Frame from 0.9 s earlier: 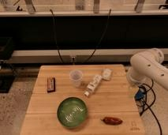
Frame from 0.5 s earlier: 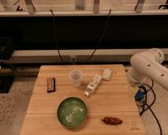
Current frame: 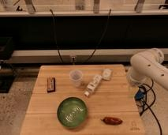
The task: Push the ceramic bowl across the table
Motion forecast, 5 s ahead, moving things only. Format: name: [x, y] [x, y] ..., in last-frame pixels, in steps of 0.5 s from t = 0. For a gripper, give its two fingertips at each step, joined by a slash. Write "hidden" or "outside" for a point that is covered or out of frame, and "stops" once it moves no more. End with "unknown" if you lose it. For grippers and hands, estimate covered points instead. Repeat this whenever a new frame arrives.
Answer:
robot's right gripper: [130, 97]/[125, 78] [130, 97]/[125, 78] [124, 99]/[120, 81] [121, 102]/[116, 83] [115, 105]/[109, 86] [110, 108]/[104, 90] [110, 109]/[103, 91] [108, 109]/[102, 91] [107, 109]/[101, 92] [105, 106]/[101, 95] [104, 107]/[100, 97]

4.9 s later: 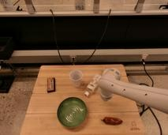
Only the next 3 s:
green ceramic bowl: [72, 113] [72, 113] [72, 113] [72, 113] [70, 113] [67, 114] [63, 116]
robot's right gripper: [104, 107]/[100, 96] [100, 105]/[99, 103] [100, 106]/[99, 105] [94, 108]/[93, 107] [90, 110]/[89, 109] [82, 111]/[82, 110] [77, 112]/[76, 111]

